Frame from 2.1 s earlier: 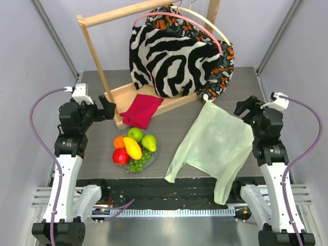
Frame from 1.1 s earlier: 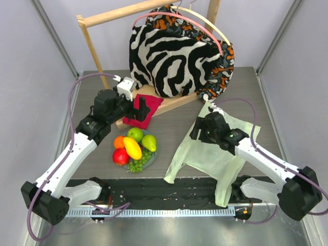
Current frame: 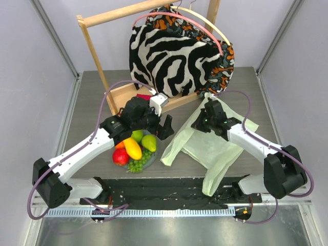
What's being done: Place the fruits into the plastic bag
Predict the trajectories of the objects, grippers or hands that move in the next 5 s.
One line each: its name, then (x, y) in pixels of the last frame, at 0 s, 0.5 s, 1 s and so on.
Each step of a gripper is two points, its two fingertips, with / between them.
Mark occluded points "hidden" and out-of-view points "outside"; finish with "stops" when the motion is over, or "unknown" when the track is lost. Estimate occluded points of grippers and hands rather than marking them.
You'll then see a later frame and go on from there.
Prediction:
pale green plastic bag: (212, 141) (214, 137) (215, 136) (216, 136) (211, 131) (201, 124) (202, 124) (202, 124) (202, 124) (201, 123) (192, 123)
robot's left gripper: (161, 120)/(174, 131) (169, 134)/(181, 146) (171, 138)/(183, 148) (178, 142)/(186, 146) (179, 131)/(179, 131) (172, 119)/(172, 119) (172, 119)/(172, 118) (172, 119)/(172, 119) (172, 119)/(172, 119) (168, 118)/(170, 117) (125, 92)/(138, 94)
robot's right gripper: (193, 126)/(194, 126) (198, 119)/(198, 119) (199, 117)/(200, 118) (202, 117)/(203, 117) (195, 116)/(206, 118) (185, 127)/(199, 124) (179, 126)/(190, 124) (175, 126)/(186, 124) (178, 128)/(185, 127) (186, 127)/(187, 127) (189, 116)/(189, 116)

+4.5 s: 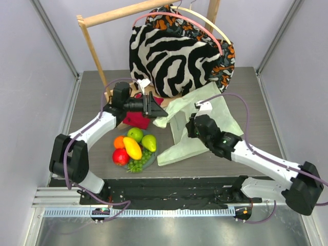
pale green plastic bag: (201, 123) (191, 123) (186, 125) (184, 127) (184, 124) (185, 117) (193, 129) (194, 126) (196, 128) (197, 131) (197, 133)
robot's left gripper: (165, 116)/(168, 114) (122, 92)/(135, 96) (143, 122)/(155, 126) (154, 118)/(165, 122) (159, 123)/(159, 123) (142, 120)/(143, 120) (137, 118)/(149, 124) (151, 121)/(162, 129) (163, 131)/(173, 140) (167, 135)/(179, 143) (171, 133)/(176, 136)
robot's right gripper: (188, 125)/(188, 125) (188, 115)/(189, 115) (183, 115)/(183, 115) (181, 118)/(182, 118) (189, 117)/(189, 117) (217, 101)/(217, 102) (197, 110)/(198, 110) (192, 109)/(193, 108) stops

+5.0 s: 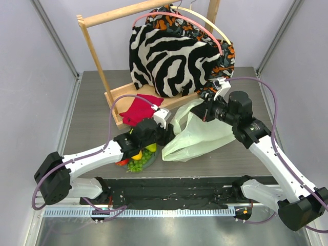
pale green plastic bag: (198, 133) (194, 131) (185, 131) (184, 129) (184, 127) (184, 124) (184, 123) (183, 122) (187, 116) (184, 118) (184, 119)
robot's left gripper: (169, 133)/(177, 137) (177, 129)/(177, 129) (168, 119)/(168, 119) (170, 109)/(170, 109) (169, 105)/(169, 105) (169, 105)/(169, 105) (170, 104)/(170, 104) (169, 106)/(169, 106) (158, 105)/(158, 105) (143, 107)/(157, 108) (119, 126)/(136, 125)
robot's right gripper: (192, 109)/(193, 109) (190, 111)/(191, 111) (184, 103)/(198, 100) (192, 124)/(207, 120) (174, 156)/(187, 155) (160, 159)/(174, 157) (152, 157)/(166, 155) (163, 147)/(164, 147) (194, 129)/(194, 129) (186, 130)/(187, 130) (192, 124)/(192, 124)

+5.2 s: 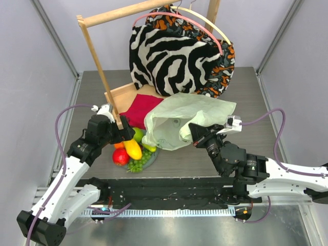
pale green plastic bag: (184, 119) (184, 119) (184, 119) (184, 119) (184, 119) (184, 119) (184, 119) (184, 119) (184, 119) (188, 120) (192, 121)
yellow mango: (132, 148) (132, 148) (132, 148) (132, 148) (133, 147) (133, 142) (140, 130) (162, 132) (173, 132) (175, 132) (176, 133)
robot's left gripper: (117, 134)/(134, 131) (120, 139)/(135, 134) (122, 141)/(134, 136) (124, 144)/(134, 139) (126, 143)/(134, 139) (125, 139)/(132, 135) (126, 116)/(133, 117) (157, 124)/(163, 127) (167, 125)/(175, 127) (176, 123)/(184, 124) (176, 131)/(187, 133)

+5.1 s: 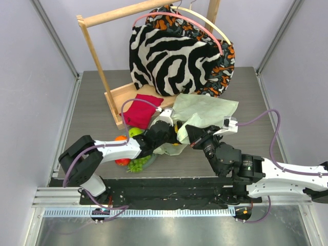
pale green plastic bag: (193, 121) (190, 123) (186, 128) (181, 133) (181, 133) (181, 133) (182, 130) (184, 126) (185, 123) (185, 122) (182, 120)
yellow mango: (176, 133) (176, 135) (171, 141) (168, 146) (167, 147) (167, 147) (169, 145) (173, 143) (178, 141) (188, 136) hidden
robot's left gripper: (176, 132)/(188, 134) (177, 133)/(190, 139) (168, 137)/(179, 148) (177, 147)/(186, 158) (184, 161)/(187, 172) (167, 160)/(165, 178) (143, 146)/(159, 153) (155, 158)/(160, 159) (169, 97)/(169, 97) (167, 87)/(168, 87) (160, 94)/(170, 94)
robot's right gripper: (188, 125)/(188, 125) (195, 126)/(195, 126) (202, 125)/(202, 125) (197, 127)/(198, 127) (200, 126)/(200, 126) (200, 126)/(200, 126) (200, 126)/(200, 127) (200, 126)/(200, 126) (215, 107)/(216, 108) (219, 110)/(220, 110) (214, 113)/(215, 113)

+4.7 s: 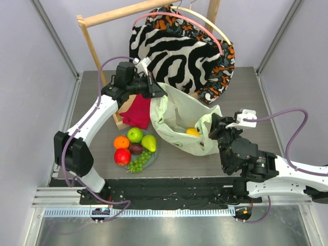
pale green plastic bag: (184, 121) (180, 119) (175, 126) (177, 132) (177, 135) (178, 137) stops
red apple: (122, 157) (122, 157) (122, 157) (122, 157) (122, 157) (122, 157) (123, 155) (123, 153) (121, 136) (148, 106) (183, 122)
robot's left gripper: (166, 94)/(167, 94) (149, 89)/(162, 93) (111, 106)/(130, 105) (106, 140)/(124, 133) (110, 154)/(128, 146) (114, 159)/(130, 151) (117, 158)/(130, 151) (115, 156)/(128, 149) (113, 137)/(126, 132) (145, 96)/(158, 99) (174, 120)/(183, 132)

